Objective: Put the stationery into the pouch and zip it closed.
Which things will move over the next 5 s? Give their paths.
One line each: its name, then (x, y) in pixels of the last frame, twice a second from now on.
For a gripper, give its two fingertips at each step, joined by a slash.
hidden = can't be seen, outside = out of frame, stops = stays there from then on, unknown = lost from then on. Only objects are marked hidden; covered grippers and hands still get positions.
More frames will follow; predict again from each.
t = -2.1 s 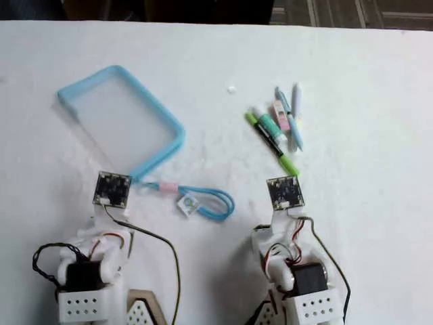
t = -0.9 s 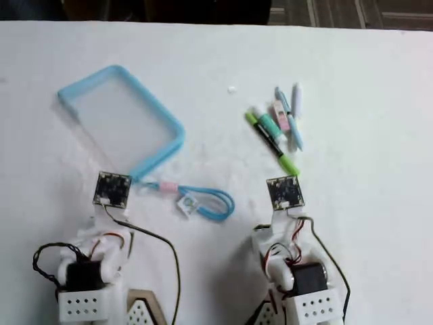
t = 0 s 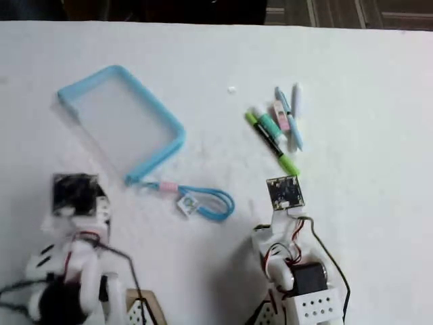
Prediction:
left gripper: (97, 186)/(90, 185) (37, 159)/(30, 161) (54, 164)/(44, 165) (48, 179)/(39, 179) (45, 182)/(37, 183) (75, 185)/(59, 181) (99, 177)/(72, 172) (115, 159)/(76, 160) (129, 143)/(80, 148) (134, 132)/(89, 132) (126, 132)/(93, 126)
right gripper: (265, 226)/(271, 225) (255, 224)/(261, 222) (221, 226)/(226, 218) (160, 206)/(169, 189) (154, 191)/(164, 174) (161, 176)/(168, 166) (157, 160)/(162, 153) (145, 142)/(150, 136) (135, 129)/(141, 123) (135, 130)/(140, 124) (138, 128)/(143, 122)

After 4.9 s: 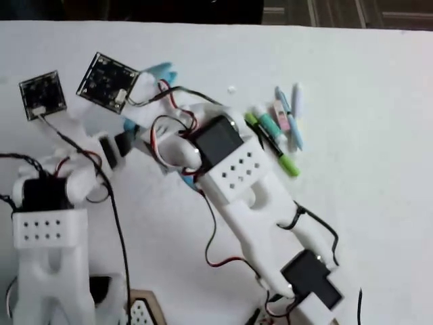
clear pouch with blue zipper: (122, 118) (123, 121) (128, 125) (135, 129) (140, 130) (133, 126) (122, 122) (123, 135) (121, 136) (117, 133) (117, 133)
left gripper: (131, 132)/(94, 125) (107, 132)/(90, 128) (94, 131)/(86, 128) (90, 129)/(83, 126) (96, 127)/(89, 125) (94, 123)/(88, 120) (88, 121)/(81, 118) (89, 134)/(82, 131) (85, 137)/(78, 134) (80, 137)/(74, 135) (80, 137)/(74, 135)
right gripper: (136, 131)/(141, 125) (144, 117)/(149, 111) (166, 109)/(172, 103) (199, 105)/(204, 99) (205, 107)/(211, 100) (213, 114)/(223, 102) (236, 118)/(251, 104) (247, 125)/(262, 111) (252, 132)/(263, 121) (255, 138)/(260, 132) (250, 131)/(256, 125)

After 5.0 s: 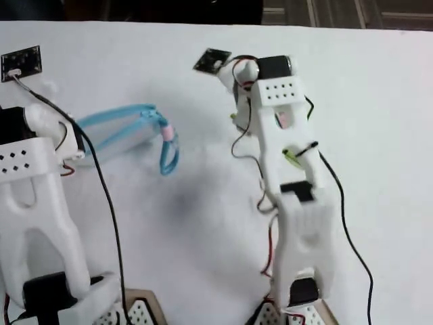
clear pouch with blue zipper: (117, 133) (117, 133) (117, 133) (121, 134) (126, 134) (129, 135) stops
green and black highlighter: (267, 142) (268, 165) (239, 183) (201, 151) (163, 119) (133, 93) hidden hidden hidden hidden hidden
left gripper: (80, 137)/(74, 135) (80, 137)/(74, 135) (80, 137)/(74, 135) (86, 136)/(79, 134) (91, 136)/(84, 133) (95, 135)/(88, 132) stops
right gripper: (250, 131)/(256, 125) (257, 155)/(265, 150) (233, 154)/(244, 152) (197, 124)/(208, 121) (160, 93)/(173, 90) (141, 71)/(155, 68) (193, 85)/(211, 81) (245, 99)/(267, 94) (261, 115)/(285, 108) (259, 121)/(280, 114) (252, 100)/(270, 95)

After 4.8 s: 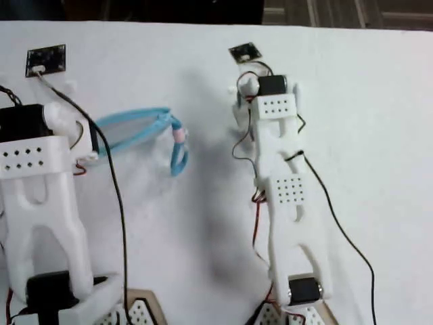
green glue stick: hidden (254, 77) (255, 113) (247, 181) (222, 258) (208, 304) stops
pink and white eraser: hidden (253, 37) (256, 67) (258, 106) (255, 130) (244, 134) (174, 111) (136, 109) (137, 109) hidden hidden
right gripper: (255, 120)/(273, 114) (247, 71)/(267, 66) (243, 75)/(265, 73) (242, 105)/(265, 106) (242, 121)/(263, 125) (230, 118)/(253, 125) (157, 98)/(184, 101) (120, 102)/(145, 101) (121, 103)/(145, 98) (187, 107)/(211, 105) (252, 111)/(276, 111)

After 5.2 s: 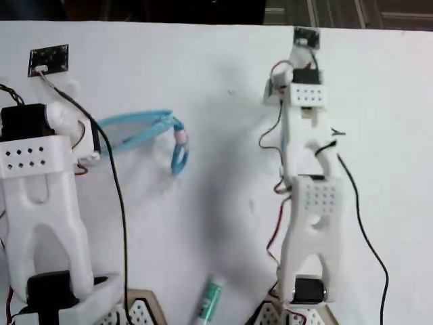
light blue pen: (288, 120) (282, 125) (277, 129) hidden hidden hidden (259, 138) (257, 141) (255, 144) (249, 146) (249, 146)
lavender and white pen: hidden hidden hidden hidden hidden hidden (264, 125) (265, 124) (267, 123) hidden (324, 94)
right gripper: (279, 113)/(302, 114) (283, 116)/(303, 116) (284, 119)/(302, 117) (275, 119)/(297, 115) (266, 119)/(292, 114) (265, 111)/(291, 106) (265, 105)/(288, 101) (263, 115)/(278, 109) (261, 125)/(268, 118) (297, 79)/(306, 78) (319, 86)/(328, 83)

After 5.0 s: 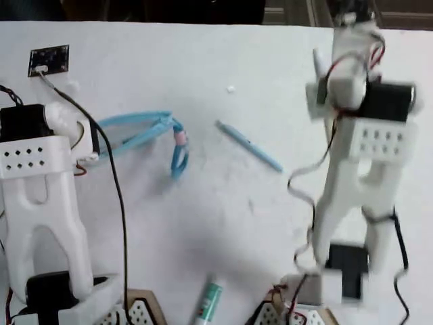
light blue pen: (249, 146) (249, 146) (249, 146) (249, 146) (249, 146) (249, 146) (249, 146) (249, 146) (249, 139) (250, 127) (251, 115)
lavender and white pen: (324, 94) (266, 114) (195, 102) (151, 79) (140, 81) (134, 97) (127, 114) (121, 131) (118, 137) stops
right gripper: (319, 86)/(328, 83) (258, 108)/(269, 105) (188, 94)/(202, 92) (144, 69)/(160, 67) (131, 74)/(146, 70) (149, 93)/(164, 87) (182, 113)/(198, 104) (216, 133)/(233, 120) (233, 134)/(248, 121) (238, 121)/(249, 112) (243, 108)/(251, 103)

